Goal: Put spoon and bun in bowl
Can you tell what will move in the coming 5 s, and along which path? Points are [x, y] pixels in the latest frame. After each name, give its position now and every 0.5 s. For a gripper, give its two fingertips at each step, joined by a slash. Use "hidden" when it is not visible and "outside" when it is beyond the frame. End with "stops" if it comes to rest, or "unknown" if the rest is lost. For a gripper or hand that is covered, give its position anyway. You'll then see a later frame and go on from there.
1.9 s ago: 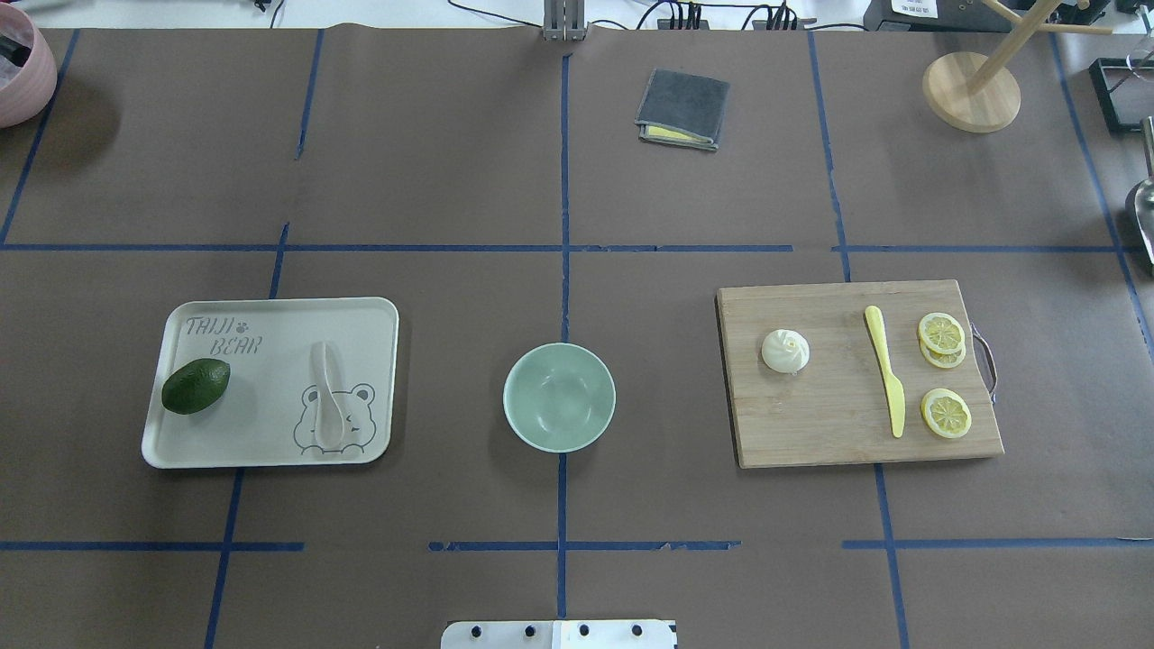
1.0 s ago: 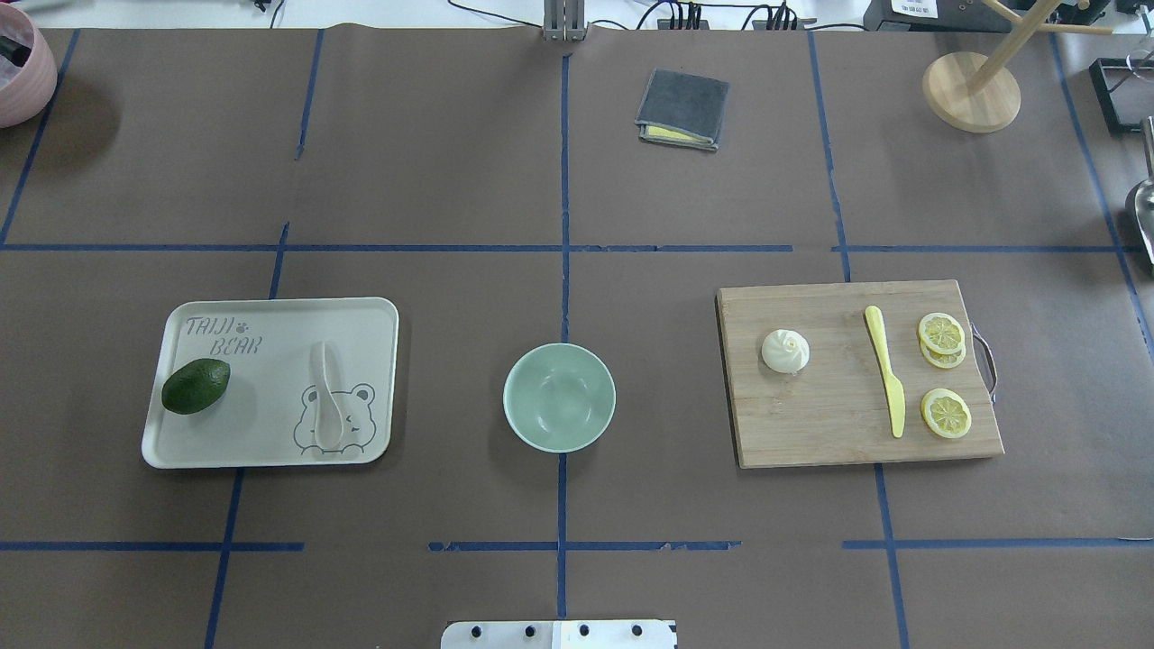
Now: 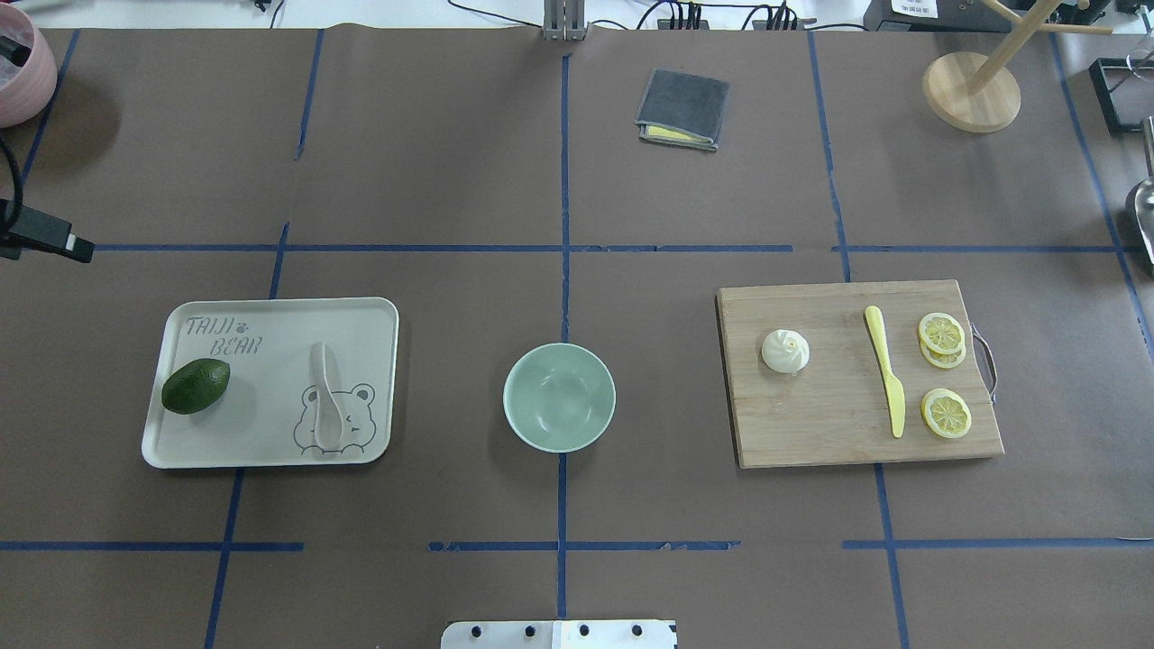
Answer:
white soup spoon: [326, 397] [326, 397] [326, 397] [326, 397] [326, 397] [326, 396] [325, 395] [330, 375] [335, 354] [406, 327] [490, 317]
robot's left gripper: [38, 254]/[104, 258] [158, 304]/[226, 301] [244, 340]/[310, 332] [282, 350]/[345, 343] [297, 369]/[351, 363] [301, 372]/[345, 367] [314, 370]/[331, 368] [313, 365]/[326, 363] [311, 325]/[324, 323] [390, 292]/[403, 287] [467, 286]/[478, 279]
robot's right gripper: outside outside outside outside outside outside outside outside [1131, 193]/outside [975, 214]/[1037, 228] [876, 249]/[938, 265]

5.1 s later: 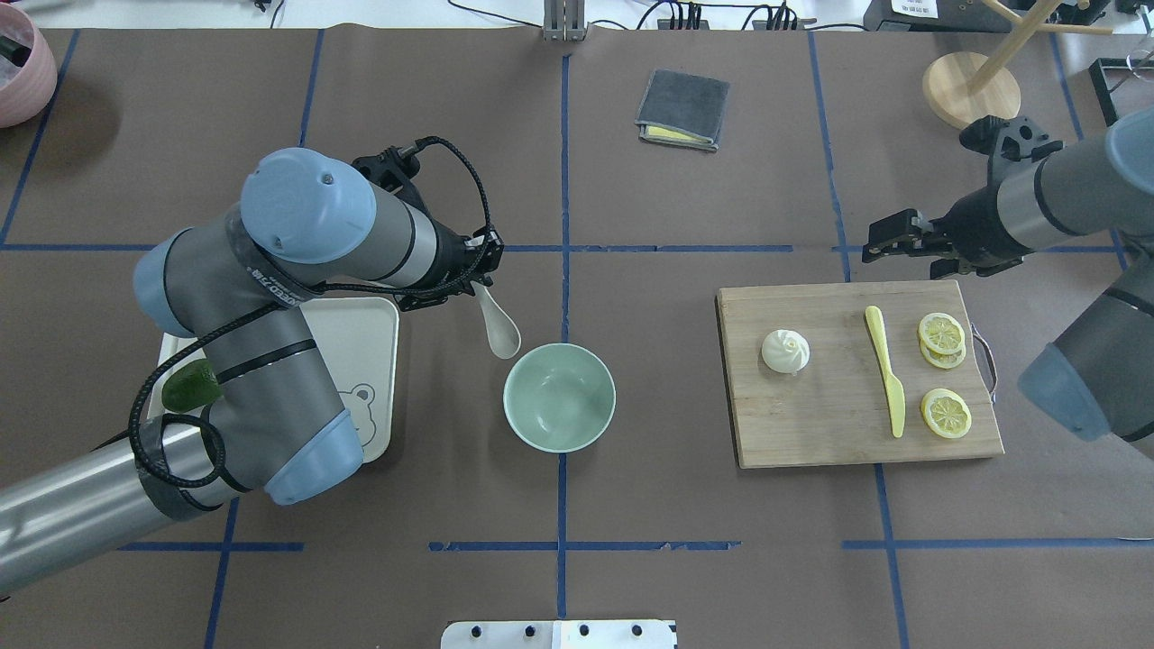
white soup spoon: [498, 317] [534, 362] [551, 378] stops
white steamed bun: [784, 352] [784, 352] [784, 352] [784, 352] [784, 352] [784, 352] [787, 337] [734, 330] [658, 327] [562, 372] [577, 389]
robot's left gripper: [472, 288]/[484, 281] [510, 328]/[521, 321] [526, 348]/[537, 341] [528, 353]/[547, 341] [498, 346]/[559, 310] [489, 333]/[550, 296] [439, 301]/[503, 265] [313, 250]/[384, 223] [159, 209]/[237, 199] [95, 205]/[172, 203] [17, 187]/[94, 189]
robot's right gripper: [866, 255]/[929, 270] [804, 294]/[867, 306] [784, 318]/[847, 327] [766, 334]/[829, 341] [762, 346]/[823, 351] [772, 350]/[807, 352] [783, 335]/[791, 336] [724, 301]/[732, 303] [604, 334]/[613, 336] [549, 364]/[567, 368] [533, 366]/[598, 378]

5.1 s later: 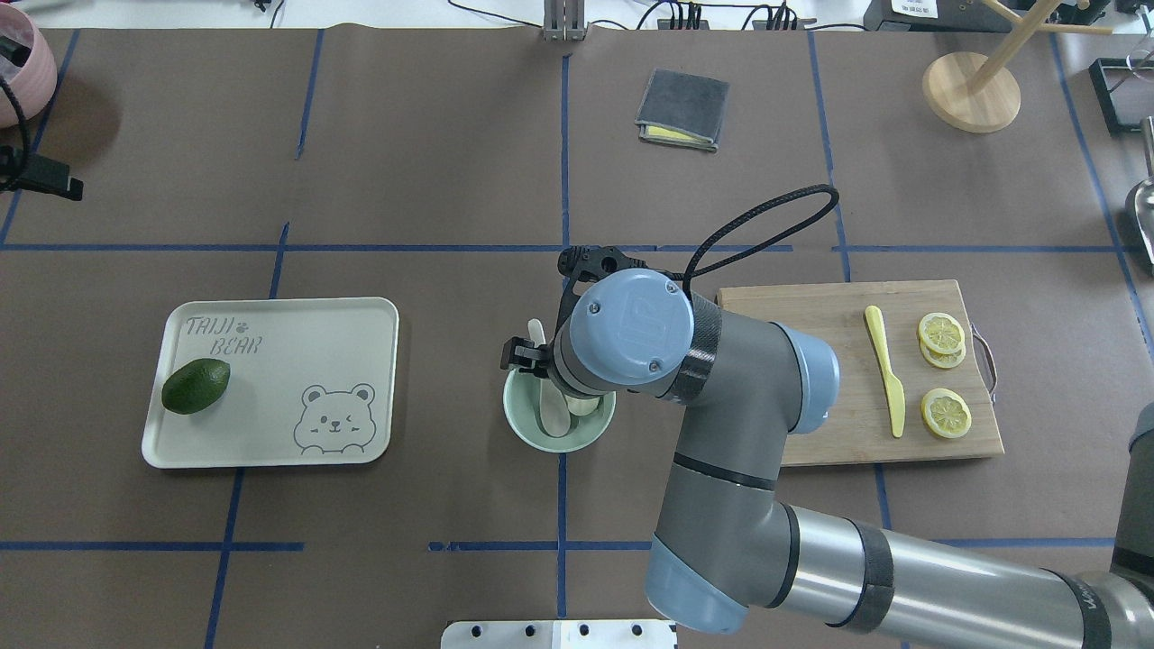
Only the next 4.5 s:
robot's left gripper: outside/[76, 190] outside outside outside outside outside stops
robot's right gripper: [532, 366]/[600, 378] [577, 342]/[654, 353] [755, 252]/[834, 253] [973, 205]/[1050, 198] outside outside outside outside outside outside

